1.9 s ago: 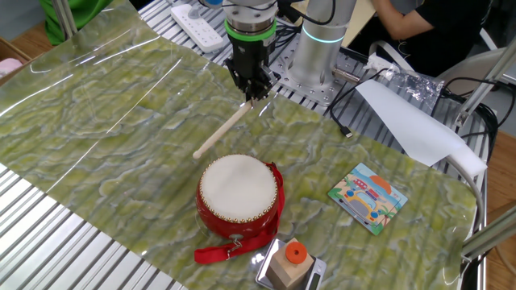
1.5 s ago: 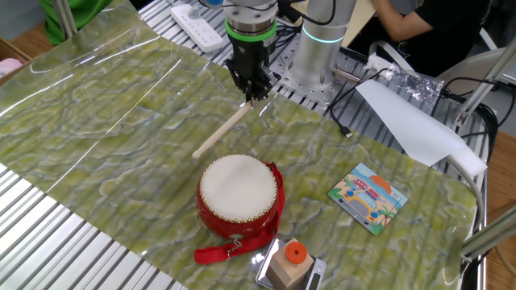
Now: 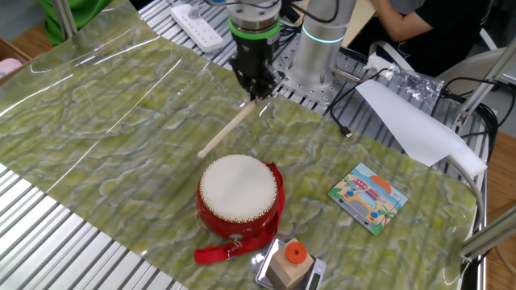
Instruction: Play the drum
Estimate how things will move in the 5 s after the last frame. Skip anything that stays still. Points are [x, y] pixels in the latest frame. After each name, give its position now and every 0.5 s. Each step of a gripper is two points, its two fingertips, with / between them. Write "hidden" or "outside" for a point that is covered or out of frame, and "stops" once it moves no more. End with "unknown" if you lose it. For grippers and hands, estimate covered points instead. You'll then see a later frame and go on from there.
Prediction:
wooden drumstick: [232, 124] [250, 122] [263, 126] [267, 133] [267, 139] [265, 143] [263, 147] stops
gripper: [261, 103]/[257, 101] [278, 98]/[273, 96] [290, 105]/[286, 102] [294, 112]/[289, 109] [293, 114]/[289, 111] [294, 119]/[289, 116] [291, 123]/[286, 120] [290, 123]/[286, 120] [291, 123]/[286, 120] [290, 123]/[286, 120] [286, 126]/[282, 123]

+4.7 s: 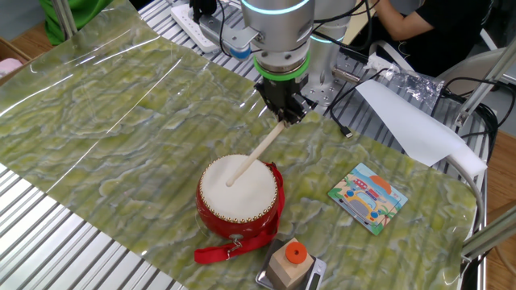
wooden drumstick: [261, 148] [262, 151] [264, 149] [269, 141] [271, 137] [269, 127] [267, 120] [256, 121] [249, 122] [244, 122] [229, 119]
gripper: [289, 125]/[284, 121] [287, 130]/[283, 127] [294, 127]/[289, 124] [301, 117]/[297, 114] [301, 117]/[297, 114] [297, 107]/[293, 104] [294, 104]/[290, 101] [284, 107]/[280, 104] [278, 108]/[274, 105] [269, 107]/[265, 104] [255, 107]/[252, 103]

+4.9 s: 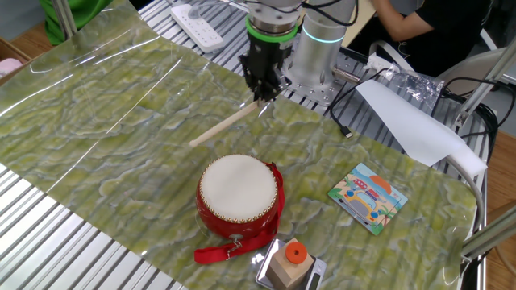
wooden drumstick: [232, 120] [218, 116] [213, 114] [209, 106] stops
gripper: [260, 106]/[256, 103] [246, 102]/[243, 99] [242, 102]/[239, 98] stops

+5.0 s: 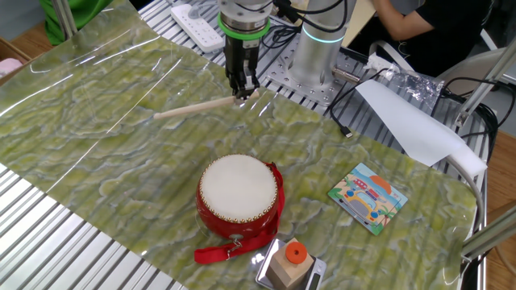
wooden drumstick: [207, 106] [208, 106] [207, 105] [206, 104] [196, 93] [187, 89] [185, 100] [182, 104] [178, 104] [176, 109] [176, 115]
gripper: [239, 102]/[237, 98] [239, 102]/[237, 98] [239, 102]/[237, 98] [236, 97]/[234, 93] [225, 85]/[224, 82] [216, 84]/[215, 80] [215, 95]/[214, 91] [211, 99]/[209, 95] [205, 97]/[204, 94] [204, 102]/[203, 98] [204, 110]/[203, 106]

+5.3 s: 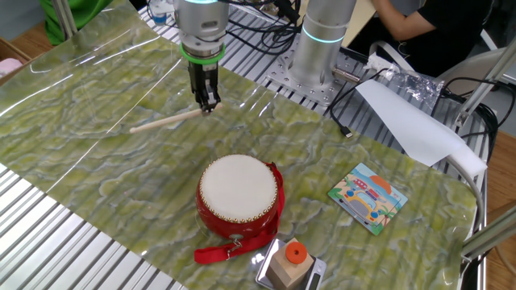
wooden drumstick: [176, 118] [177, 121] [178, 123] [178, 124] [179, 126] [180, 129] stops
gripper: [205, 113]/[203, 110] [205, 115]/[204, 112] [206, 118]/[204, 114] [206, 119]/[204, 116] [206, 121]/[205, 117] [207, 123]/[205, 119] stops

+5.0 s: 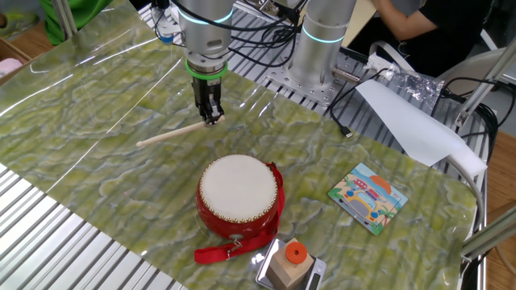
wooden drumstick: [181, 131] [180, 132] [180, 132] [181, 131] [181, 132] [181, 135] [181, 138] [181, 140] stops
gripper: [208, 126]/[206, 122] [208, 126]/[206, 122] [209, 125]/[207, 121] [208, 126]/[206, 122] [208, 127]/[206, 124] [208, 129]/[207, 126] [208, 133]/[207, 129] [208, 137]/[206, 133] stops

